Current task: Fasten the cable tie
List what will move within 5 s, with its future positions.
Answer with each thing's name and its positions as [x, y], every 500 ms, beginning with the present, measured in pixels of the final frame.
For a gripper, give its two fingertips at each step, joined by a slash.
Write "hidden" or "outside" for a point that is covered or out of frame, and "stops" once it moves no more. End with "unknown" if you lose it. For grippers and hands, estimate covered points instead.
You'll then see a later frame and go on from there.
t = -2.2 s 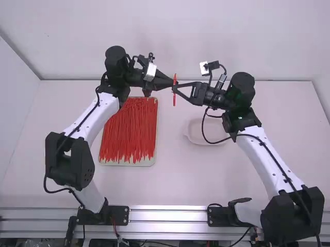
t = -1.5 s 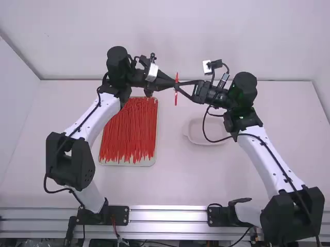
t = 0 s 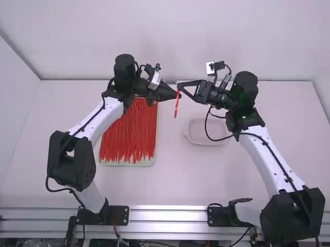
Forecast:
red cable tie: [177, 102] [177, 103] [178, 103] [180, 102] [184, 98] [187, 97] [187, 97] [188, 99] [188, 96] [188, 94] [186, 94]
robot's left gripper: [181, 96]/[181, 96] [183, 98]/[183, 98] [183, 98]/[183, 98] [185, 99]/[185, 99] [187, 103]/[187, 103] [186, 112]/[186, 112] [185, 116]/[185, 116] [185, 115]/[185, 115] [186, 112]/[186, 112] [187, 109]/[187, 109] [184, 108]/[184, 108]
robot's right gripper: [178, 86]/[179, 87] [180, 87]/[180, 87] [180, 86]/[180, 86] [184, 80]/[184, 80] [191, 72]/[191, 72] [195, 68]/[195, 68] [198, 61]/[198, 61] [190, 77]/[196, 85] [182, 94]/[187, 97] [178, 101]/[180, 101] [181, 100]/[182, 100]

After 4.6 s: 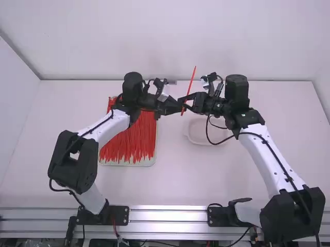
red cable tie: [188, 94] [186, 93] [185, 92] [195, 100] [204, 109] [214, 118] [209, 126] [206, 132] stops
robot's left gripper: [186, 109]/[186, 109] [184, 108]/[184, 108] [183, 95]/[181, 113] [160, 90]/[160, 101] [149, 108]/[153, 112] [147, 112]/[153, 119] [147, 114]/[153, 121] [143, 117]/[150, 122] [136, 114]/[146, 120] [139, 116]/[149, 122] [131, 119]/[139, 122]
robot's right gripper: [178, 101]/[180, 101] [182, 100]/[182, 100] [181, 100]/[181, 100] [196, 106]/[196, 106] [200, 115]/[200, 115] [209, 124]/[209, 124] [203, 126]/[211, 128] [200, 128]/[217, 134] [197, 126]/[215, 130] [218, 126]/[235, 130] [225, 147]/[235, 148]

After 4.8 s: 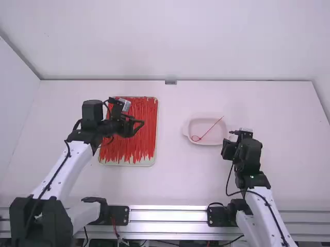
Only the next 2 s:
robot's left gripper: [135, 118]/[144, 123] [124, 128]/[130, 130] [115, 145]/[115, 145] [111, 149]/[111, 149] [109, 144]/[109, 144]
robot's right gripper: [224, 138]/[237, 140] [226, 153]/[232, 153] [233, 145]/[233, 145] [235, 141]/[235, 141] [236, 141]/[236, 141]

